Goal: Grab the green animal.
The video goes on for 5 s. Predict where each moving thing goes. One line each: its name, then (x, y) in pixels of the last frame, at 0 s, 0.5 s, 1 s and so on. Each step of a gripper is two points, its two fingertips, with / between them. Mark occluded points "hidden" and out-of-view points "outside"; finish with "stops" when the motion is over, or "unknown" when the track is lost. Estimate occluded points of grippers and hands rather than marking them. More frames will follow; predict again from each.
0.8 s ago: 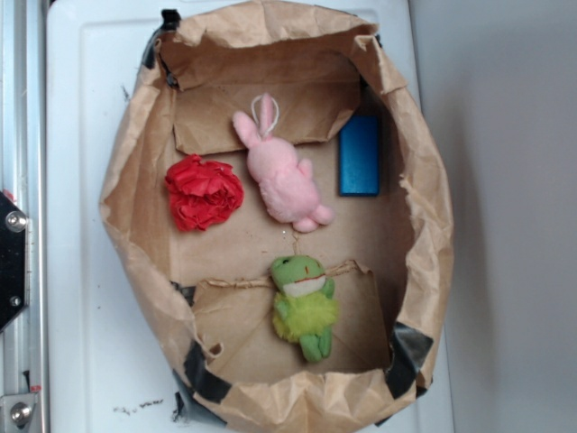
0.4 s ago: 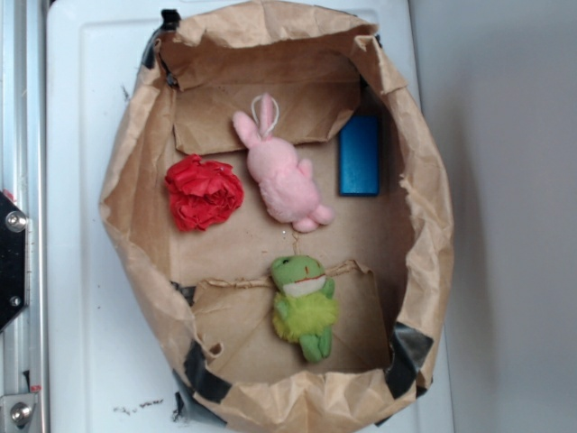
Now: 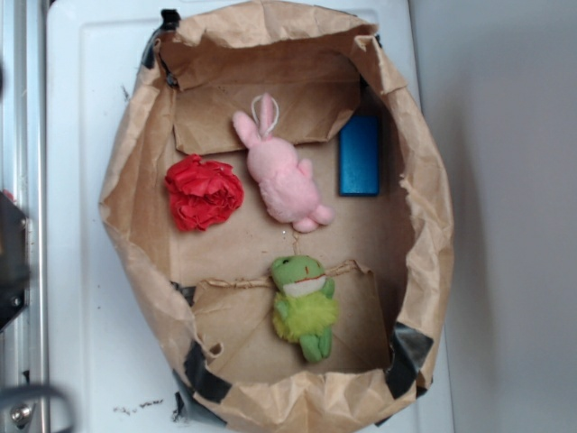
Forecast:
green plush frog: (303, 306) (303, 306) (303, 306) (303, 306) (303, 306) (303, 306) (303, 306) (304, 302) (304, 298) hidden (284, 241)
black robot gripper: outside (191, 367)/(244, 289) (242, 286)/(316, 223) (231, 300)/(307, 240) (238, 300)/(312, 242) (245, 300)/(316, 245) (252, 300)/(321, 247) (264, 305)/(324, 251) (275, 309)/(327, 255) (283, 308)/(319, 266) (245, 260)/(266, 217)

